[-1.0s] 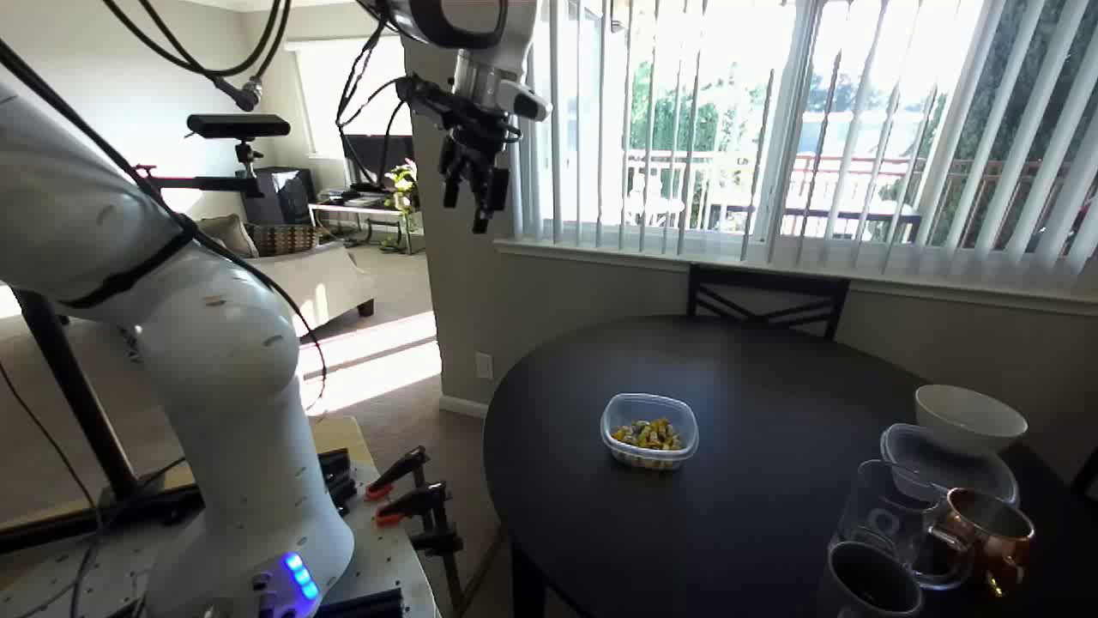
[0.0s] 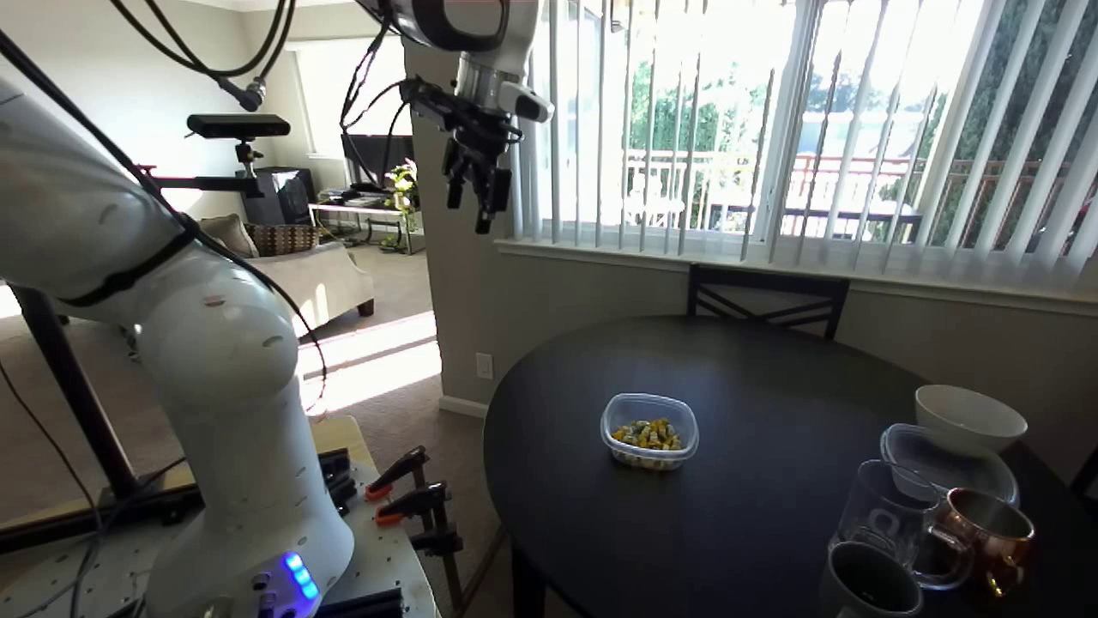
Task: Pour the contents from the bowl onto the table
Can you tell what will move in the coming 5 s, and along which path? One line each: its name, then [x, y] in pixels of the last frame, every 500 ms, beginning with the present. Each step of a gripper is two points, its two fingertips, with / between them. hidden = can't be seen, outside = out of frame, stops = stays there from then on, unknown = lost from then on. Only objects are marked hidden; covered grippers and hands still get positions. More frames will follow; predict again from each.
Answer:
clear plastic bowl: [648, 431] [648, 431] [648, 431] [648, 431] [648, 431] [648, 431] [648, 431] [648, 431] [650, 429] [653, 423] [650, 372]
pile of yellow wrapped candies: [647, 438] [647, 438] [647, 438] [647, 438] [647, 438] [647, 438] [647, 438] [647, 438] [649, 437] [652, 432] [648, 385]
gripper: [481, 233]/[455, 211] [540, 226]/[518, 213] [566, 298]/[549, 288] [563, 301]/[545, 294] [592, 347]/[573, 328] [606, 388]/[596, 361] [627, 400]/[622, 374] [635, 407]/[631, 387] [635, 412]/[633, 404] [640, 400]/[640, 398] [634, 347]/[633, 346]

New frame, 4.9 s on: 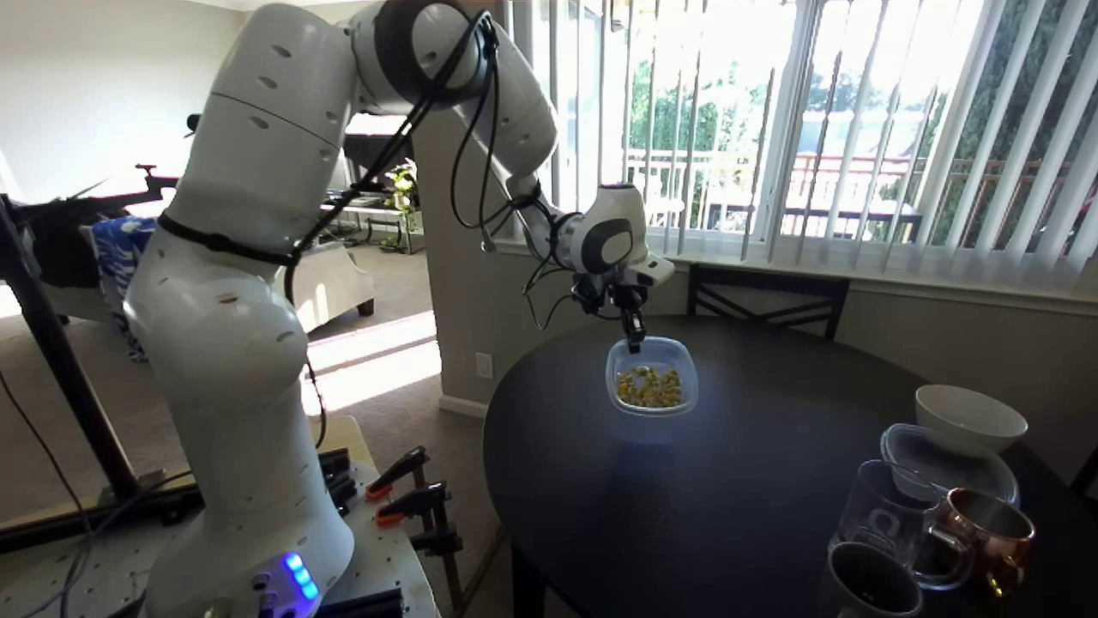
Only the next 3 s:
clear plastic bowl: [650, 378] [648, 339] [661, 324] [639, 320] [616, 315] [587, 312] [563, 309]
pile of yellow wrapped candies: [648, 390] [644, 353] [659, 338] [638, 335] [618, 338] [612, 377] [606, 410]
gripper: [635, 356]/[635, 355] [624, 313]/[623, 312] [632, 302]/[631, 301] [637, 289]/[636, 287] [602, 284]/[601, 281] [583, 285]/[583, 283] [577, 274]/[577, 272]

